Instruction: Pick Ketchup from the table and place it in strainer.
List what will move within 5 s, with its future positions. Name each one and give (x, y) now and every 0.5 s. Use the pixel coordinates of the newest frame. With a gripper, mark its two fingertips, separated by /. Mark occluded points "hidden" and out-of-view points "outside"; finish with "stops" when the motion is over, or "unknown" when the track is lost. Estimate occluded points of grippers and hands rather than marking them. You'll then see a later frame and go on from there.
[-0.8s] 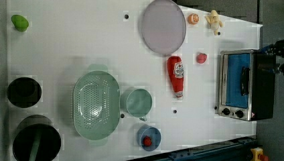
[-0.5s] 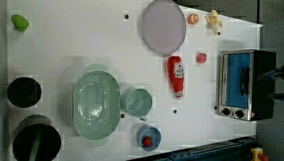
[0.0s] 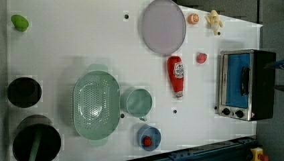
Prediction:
red plush ketchup bottle: (176, 75) (176, 75) (176, 75) (176, 75) (177, 75) (176, 73) (176, 72) (185, 73) (187, 77) (169, 87) (133, 101)
black two-finger gripper: (264, 67)/(274, 87) (219, 68)/(234, 80) (198, 69)/(214, 74) (178, 73)/(195, 73) (169, 84)/(185, 83) (169, 81)/(181, 80) (170, 80)/(180, 80) (180, 81)/(188, 80) (181, 86)/(190, 86) (162, 97)/(172, 98) (124, 110)/(136, 111)

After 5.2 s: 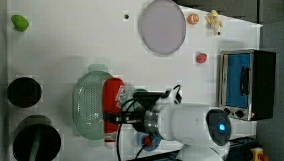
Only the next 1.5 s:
red plush ketchup bottle: (113, 107) (92, 104) stops
black two-finger gripper: (103, 117)/(115, 117) (91, 110)/(107, 110) (120, 99)/(137, 100) (162, 81)/(176, 83)

